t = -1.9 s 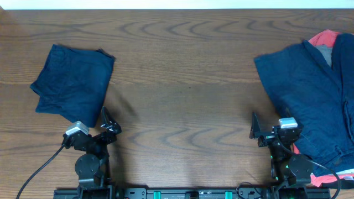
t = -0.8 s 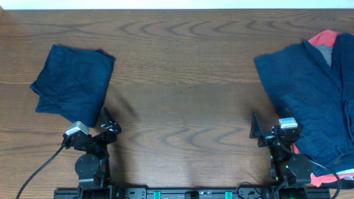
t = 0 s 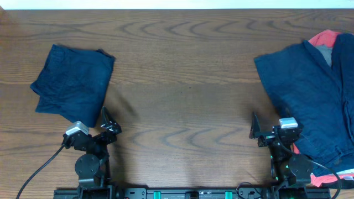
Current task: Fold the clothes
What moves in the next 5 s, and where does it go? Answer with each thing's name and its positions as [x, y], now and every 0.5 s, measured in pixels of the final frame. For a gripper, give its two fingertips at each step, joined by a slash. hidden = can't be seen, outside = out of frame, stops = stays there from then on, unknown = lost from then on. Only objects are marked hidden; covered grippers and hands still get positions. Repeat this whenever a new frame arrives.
navy blue shorts: [316, 97] [316, 97] [316, 97] [316, 97] [316, 97] [309, 97] [290, 96] [270, 95] [267, 95] stops
robot's left gripper: [81, 119]/[105, 108] [94, 119]/[118, 111] [96, 117]/[121, 106] [99, 117]/[123, 106] [99, 117]/[123, 105] [99, 116]/[123, 105] [99, 115]/[123, 104] [99, 115]/[122, 102] [120, 114]/[141, 103] [173, 124]/[194, 118] [214, 136]/[234, 132]
robot's right gripper: [254, 113]/[284, 109] [251, 114]/[279, 113] [252, 104]/[281, 103] [260, 95]/[284, 94] [272, 96]/[279, 95] [281, 93]/[281, 93] [234, 67]/[234, 67] [188, 78]/[199, 75] [239, 83]/[267, 85] [275, 101]/[304, 112] [280, 103]/[309, 116]

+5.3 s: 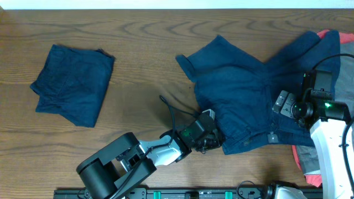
navy blue shorts: [267, 95] [230, 95] [194, 94] [185, 93] [185, 93] [183, 93] [179, 93] [192, 95] [199, 97] [200, 97] [199, 91]
robot's left gripper: [225, 139]/[226, 139] [168, 129]/[169, 129] [112, 116]/[127, 99] [151, 136]/[171, 123] [182, 146]/[201, 136] [173, 151]/[176, 149] [159, 140]/[162, 138] [159, 138]/[161, 137] [136, 121]/[141, 117] [139, 114]/[147, 110] [147, 93]/[148, 93]
robot's right gripper: [280, 103]/[309, 116] [280, 104]/[309, 117] [272, 104]/[299, 115] [264, 107]/[290, 117] [261, 101]/[286, 111] [254, 87]/[275, 95] [259, 88]/[259, 88] [289, 115]/[289, 115] [287, 124]/[287, 124] [279, 121]/[279, 121] [273, 115]/[273, 115]

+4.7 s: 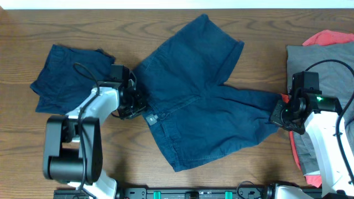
navy blue shorts: [200, 97] [198, 87] [197, 84] [196, 81] [197, 81] [198, 81] [197, 82] [195, 85] [193, 88] stops
robot's left gripper: [144, 110]/[146, 109] [143, 85]/[143, 85] [129, 105]/[149, 92] [140, 132]/[160, 117] [144, 144]/[163, 127] [153, 145]/[171, 127] [159, 142]/[172, 129] [155, 140]/[156, 138] [148, 141]/[150, 139] stops
robot's right gripper: [279, 121]/[279, 121] [266, 110]/[266, 110] [266, 111]/[266, 111] [266, 111]/[269, 112] [267, 112]/[269, 113] [267, 114]/[270, 116] [267, 115]/[270, 117] [267, 122]/[271, 124] [239, 145]/[257, 157] [240, 150]/[258, 167] [243, 144]/[259, 161]

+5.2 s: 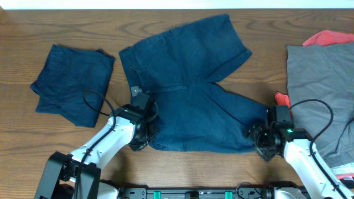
navy blue shorts: [191, 90] [187, 96] [192, 99] [191, 94] [190, 88] [187, 84] [184, 83] [184, 82] [192, 84] [205, 87] [206, 87]
robot's left gripper: [148, 142]/[150, 140] [144, 151]/[145, 150] [150, 149]/[151, 148] [146, 125]/[147, 125] [133, 104]/[134, 103] [126, 92]/[130, 86] [113, 92]/[119, 79] [119, 104]/[127, 91] [127, 107]/[136, 92] [138, 105]/[150, 92] [146, 100]/[146, 100]
robot's right gripper: [246, 135]/[257, 148] [252, 146]/[252, 146] [277, 134]/[277, 134] [280, 88]/[280, 88] [248, 63]/[248, 63] [231, 48]/[239, 48] [236, 64]/[243, 65] [236, 72]/[245, 74] [244, 86]/[251, 87] [255, 95]/[263, 98] [245, 81]/[247, 81]

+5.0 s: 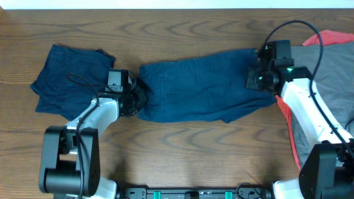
navy blue shorts: [206, 87] [195, 94] [181, 104] [183, 104] [189, 103] [196, 103] [197, 104] [197, 107] [197, 107] [199, 104] [200, 102]
robot's left gripper: [146, 100]/[146, 100] [141, 95]/[142, 94] [140, 81]/[141, 81] [142, 85]/[142, 85] [159, 80]/[160, 80] [203, 87]/[203, 87] [216, 89]/[222, 88] [176, 65]/[186, 61] [169, 85]/[179, 81] [163, 106]/[173, 103] [170, 116]/[184, 111]
robot's right gripper: [245, 81]/[247, 81] [205, 96]/[205, 96] [159, 122]/[161, 121] [212, 99]/[216, 99] [224, 114]/[227, 113] [224, 114]/[227, 113] [222, 116]/[228, 115] [241, 90]/[247, 90] [204, 119]/[210, 118] [210, 127]/[217, 127] [228, 92]/[240, 92]

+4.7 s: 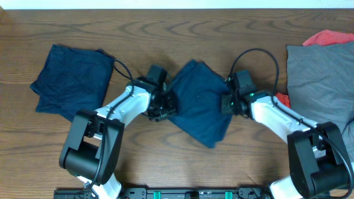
navy blue shorts: [200, 102] [200, 102] [200, 102] [203, 108] [204, 109] [204, 109] [205, 110] [154, 81] [99, 67] [77, 75] [72, 76]
robot's left gripper: [171, 119]/[180, 115] [159, 86]/[182, 83] [161, 85]/[182, 87] [169, 123]/[182, 122] [160, 90]/[180, 88] [167, 93]/[185, 90] [189, 100]/[190, 100] [142, 65]/[142, 65] [57, 68]/[58, 67] [34, 92]/[51, 70] [88, 78]/[108, 64]
robot's right gripper: [223, 103]/[232, 104] [228, 96]/[241, 97] [224, 100]/[237, 100] [227, 100]/[242, 100] [230, 102]/[245, 102] [230, 102]/[245, 103] [230, 103]/[245, 104] [236, 106]/[251, 107] [237, 107]/[252, 108] [237, 108]/[252, 108] [225, 105]/[248, 107]

